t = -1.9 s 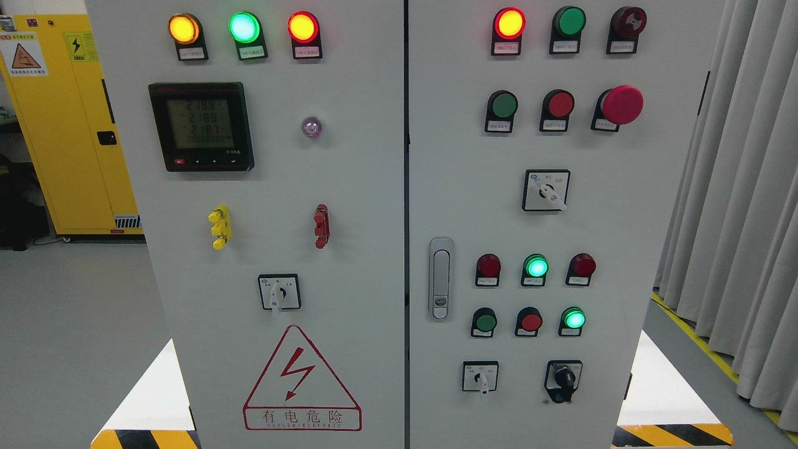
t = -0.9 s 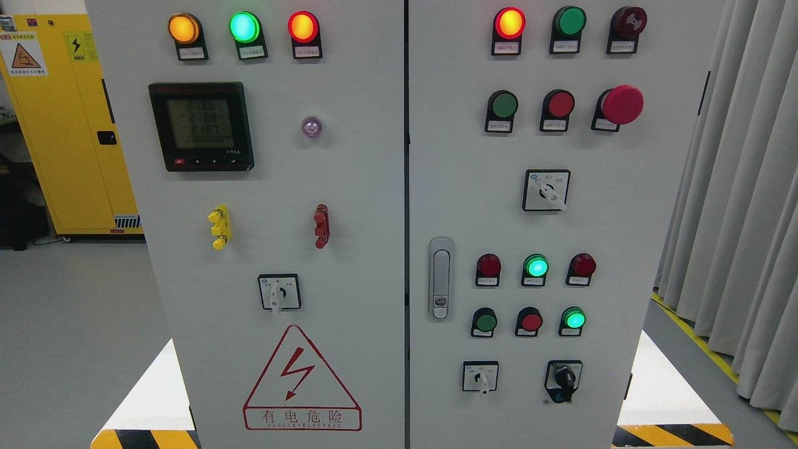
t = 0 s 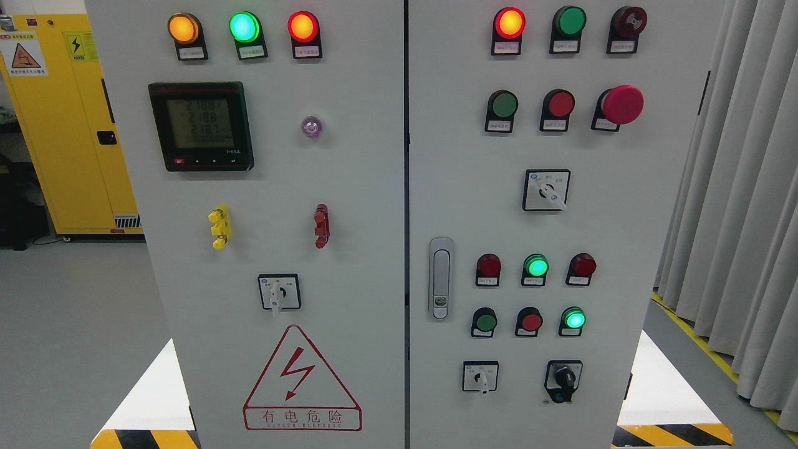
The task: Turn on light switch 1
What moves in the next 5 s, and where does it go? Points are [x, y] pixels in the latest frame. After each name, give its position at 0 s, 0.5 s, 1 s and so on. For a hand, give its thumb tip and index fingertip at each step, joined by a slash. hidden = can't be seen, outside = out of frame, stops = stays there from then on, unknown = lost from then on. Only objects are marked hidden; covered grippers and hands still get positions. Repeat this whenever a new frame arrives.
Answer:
grey robot hand: outside outside outside outside outside [270, 410]/[255, 420] [273, 386]/[258, 396] [277, 367]/[262, 377] [280, 350]/[265, 360] [282, 333]/[266, 343] [283, 323]/[266, 333]

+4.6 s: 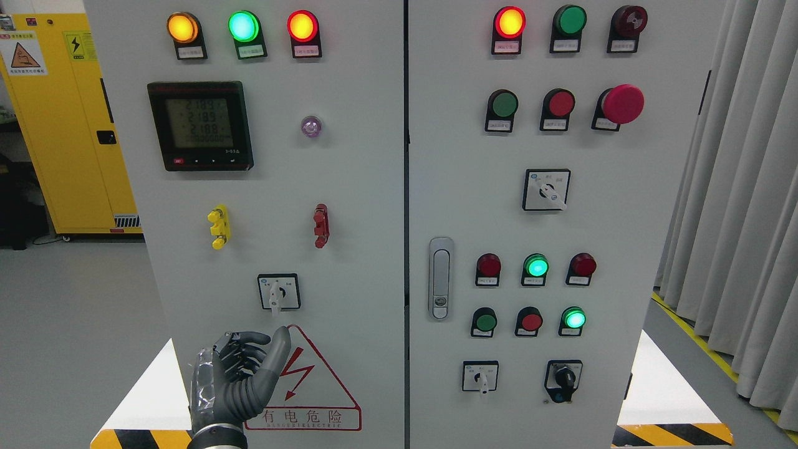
grey robot hand: [283, 329]/[267, 339] [284, 321]/[266, 331] [284, 314]/[266, 324] [286, 307]/[266, 317] [288, 302]/[268, 312] [288, 298]/[268, 309] [289, 297]/[269, 308] [290, 295]/[269, 307] [291, 294]/[268, 305] [287, 293]/[269, 304] [284, 293]/[270, 304]

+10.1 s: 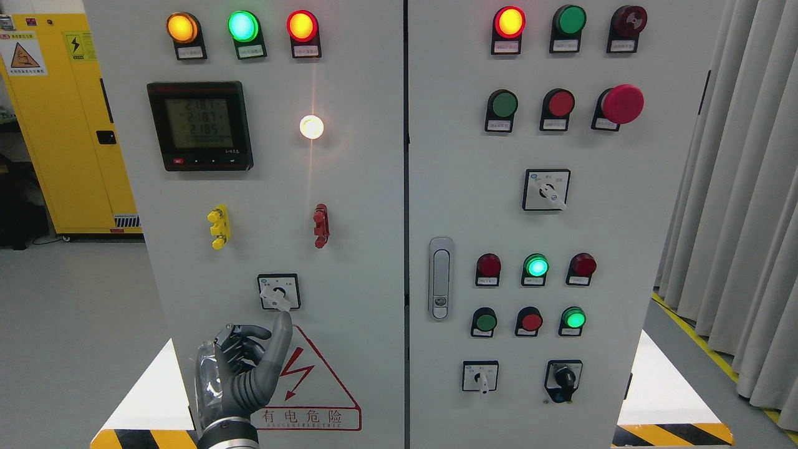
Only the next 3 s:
grey robot hand: [284, 314]/[268, 334] [271, 395]/[256, 410] outside outside outside outside outside

